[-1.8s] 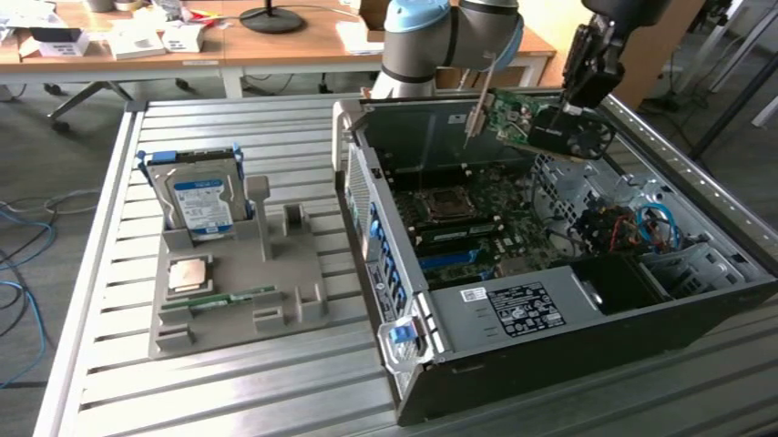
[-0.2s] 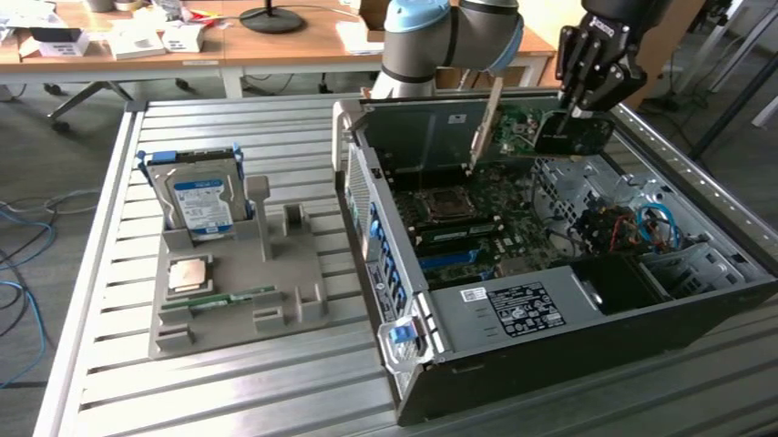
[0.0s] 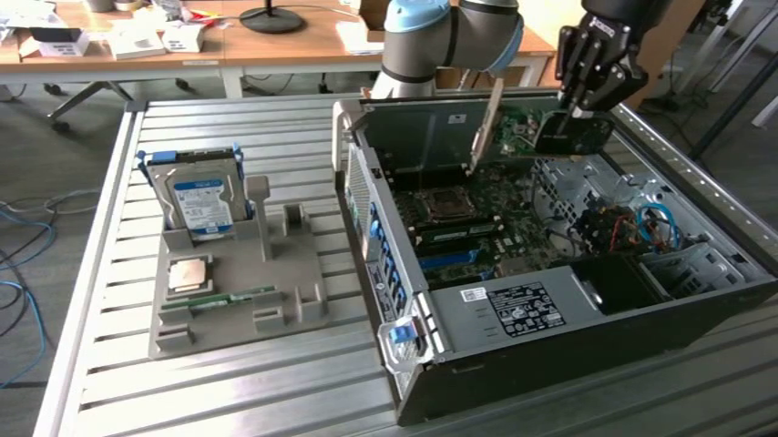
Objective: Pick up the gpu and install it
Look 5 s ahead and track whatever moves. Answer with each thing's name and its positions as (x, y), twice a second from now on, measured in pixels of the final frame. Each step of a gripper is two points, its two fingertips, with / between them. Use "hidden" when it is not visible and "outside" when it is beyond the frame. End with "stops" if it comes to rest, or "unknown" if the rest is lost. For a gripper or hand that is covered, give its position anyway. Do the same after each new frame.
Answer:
green graphics card with black cooler: (543, 131) (544, 133) (545, 134) (546, 136) (542, 137) (539, 137) (536, 138) (533, 139) (531, 140) stops
gripper: (563, 121)/(569, 128) (563, 121)/(571, 129) (564, 122)/(573, 130) (564, 122)/(573, 130) (564, 122)/(573, 130) (561, 123)/(570, 130) (555, 123)/(564, 131) (550, 124)/(558, 131) (547, 124)/(556, 132) (544, 127)/(552, 135) (543, 129)/(551, 137)

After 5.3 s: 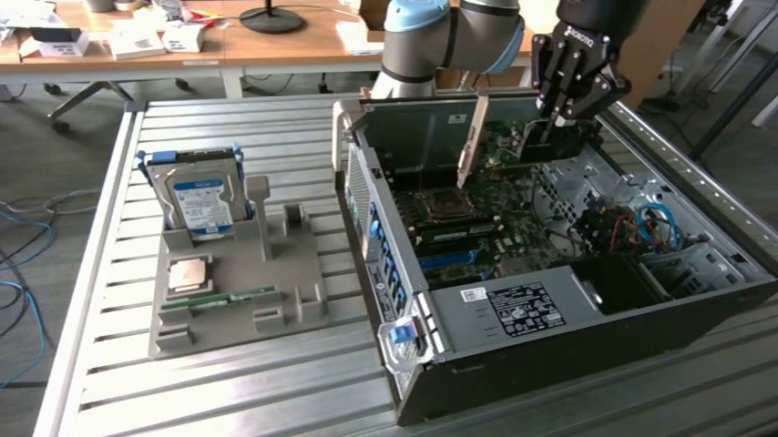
gripper: (543, 129)/(551, 137) (542, 132)/(550, 139) (541, 134)/(549, 142) (539, 138)/(547, 146) (539, 139)/(547, 147) (537, 137)/(545, 145) stops

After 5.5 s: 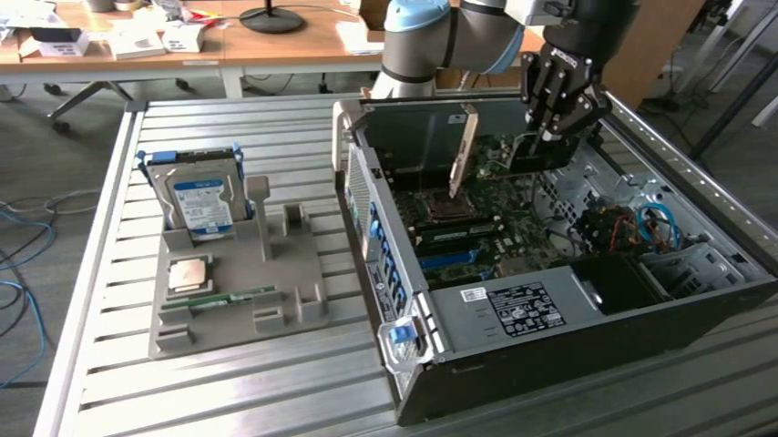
green graphics card with black cooler: (513, 155) (512, 153) (511, 154) (509, 157) (508, 158) (506, 160) (505, 161) (503, 163) stops
gripper: (532, 141)/(539, 149) (530, 139)/(537, 147) (529, 140)/(536, 148) (527, 144)/(534, 152) (525, 148)/(532, 156) (524, 148)/(531, 156) (523, 148)/(529, 156) (522, 148)/(528, 157) (521, 151)/(527, 159) stops

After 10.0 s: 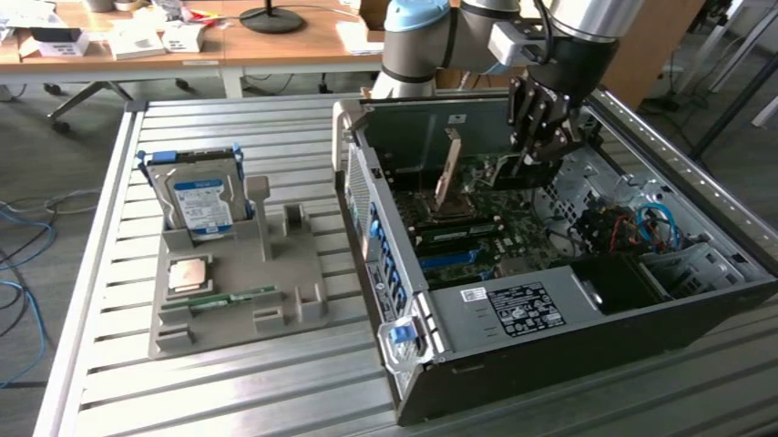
green graphics card with black cooler: (496, 174) (491, 175) (491, 175) (490, 176) (490, 177) (489, 179) (487, 181) (486, 182) stops
gripper: (516, 162)/(522, 170) (511, 163)/(517, 171) (510, 163)/(516, 171) (509, 165)/(515, 174) (509, 166)/(514, 174) (508, 167)/(514, 175) (507, 170)/(513, 179) stops

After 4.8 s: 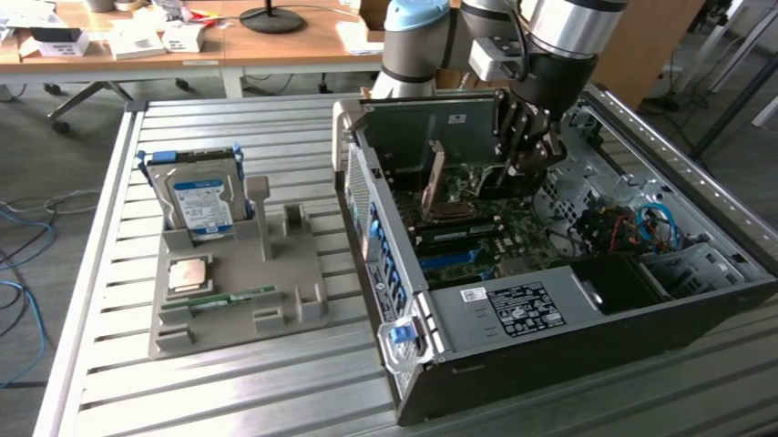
green graphics card with black cooler: (483, 185) (481, 187) (480, 189) (479, 191) (479, 193) (478, 193) (476, 194) (474, 197) (472, 199) (470, 202) (468, 205)
gripper: (502, 172)/(507, 181) (501, 173)/(507, 182) (500, 177)/(505, 186) (499, 180)/(504, 189) (498, 182)/(503, 191) (497, 183)/(503, 191) (495, 183)/(500, 192) (494, 184)/(499, 193) (493, 188)/(498, 197) (491, 192)/(496, 201) (489, 196)/(494, 205)

